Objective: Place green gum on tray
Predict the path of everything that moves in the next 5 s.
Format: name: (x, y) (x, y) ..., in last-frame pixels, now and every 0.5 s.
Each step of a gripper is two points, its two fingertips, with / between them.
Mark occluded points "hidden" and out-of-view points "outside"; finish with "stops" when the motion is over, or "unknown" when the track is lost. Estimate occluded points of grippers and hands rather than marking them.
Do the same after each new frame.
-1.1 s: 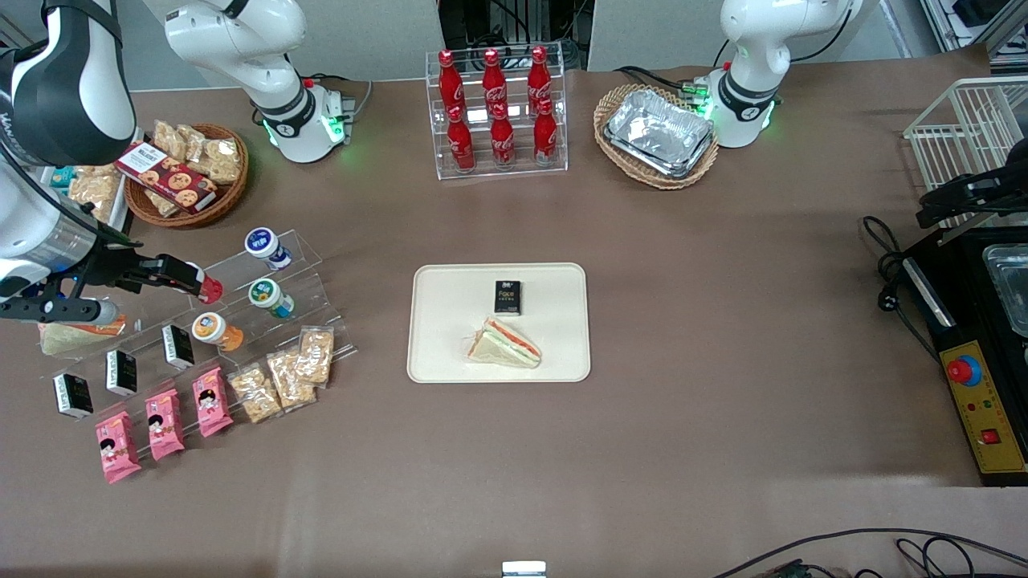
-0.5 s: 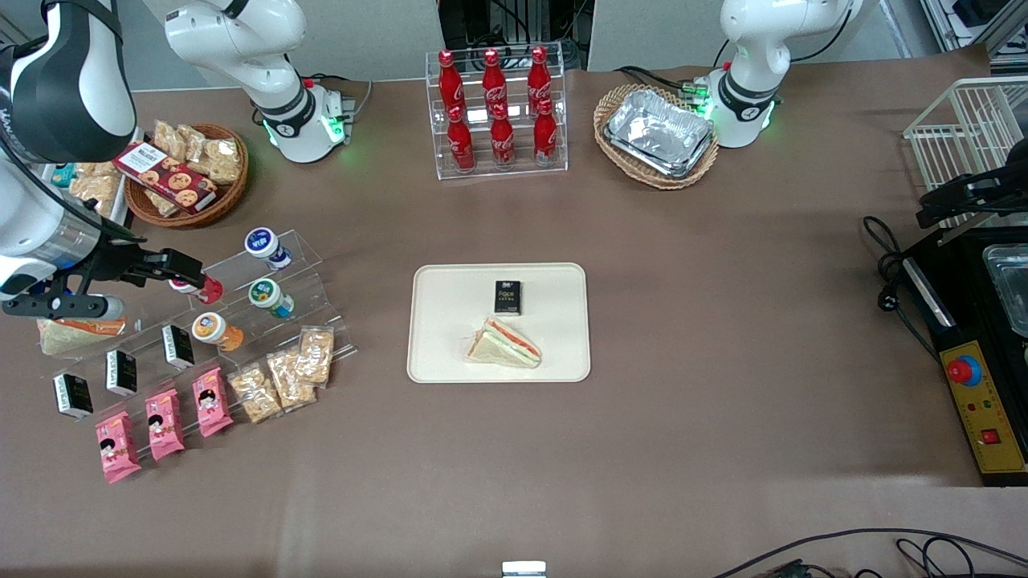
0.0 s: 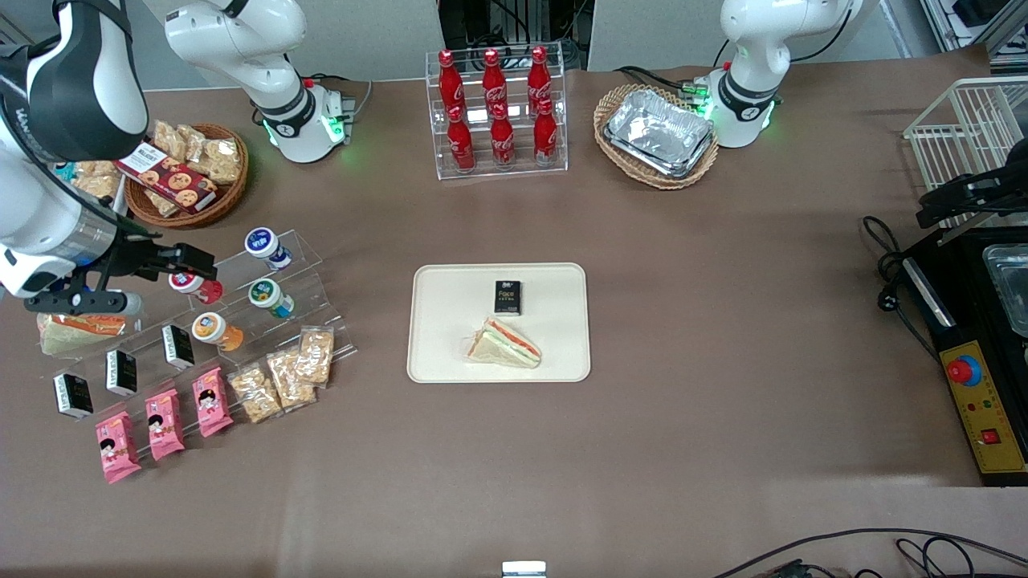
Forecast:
green gum bottle: (270, 297) (270, 297) (270, 297) (270, 297) (270, 297) (270, 297) (270, 297) (270, 297) (269, 297) (248, 279) (227, 262)
gripper: (160, 275)/(213, 275) (164, 226)/(217, 223) (188, 248)/(238, 246) (218, 280)/(264, 280) (230, 285)/(274, 285) (240, 293)/(283, 293) (246, 299)/(289, 298) (249, 299)/(291, 297) (260, 299)/(286, 299) (241, 299)/(269, 297) (211, 259)/(242, 256)

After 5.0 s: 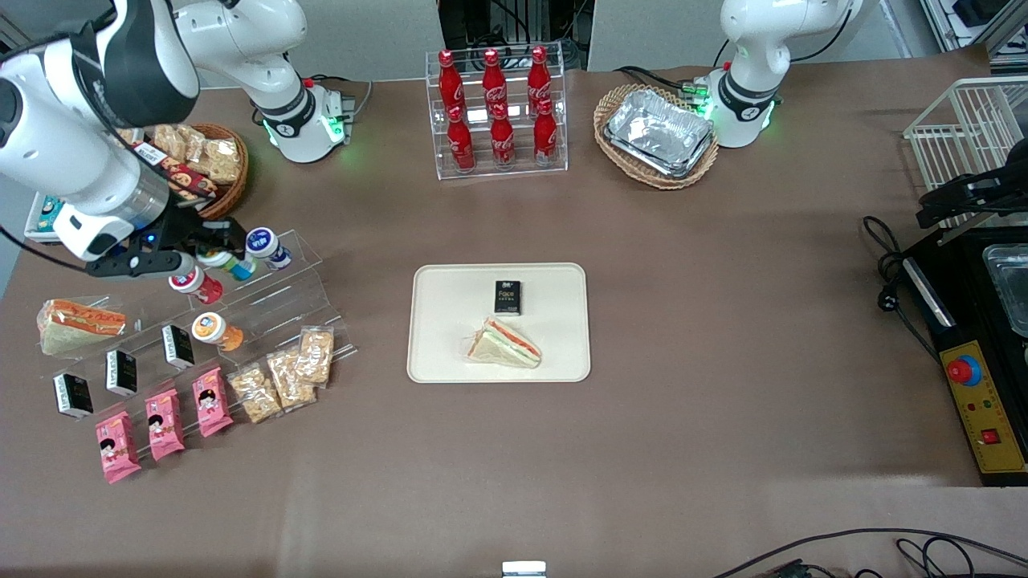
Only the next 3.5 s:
green gum bottle: (226, 262) (302, 255) (375, 251) (420, 279) (445, 283) stops
gripper: (213, 258)/(244, 255) (295, 225)/(325, 226) (364, 244)/(392, 246) (408, 272)/(434, 274) (431, 280)/(455, 283) (434, 281)/(461, 285) (407, 286)/(448, 294) (270, 281)/(317, 288)

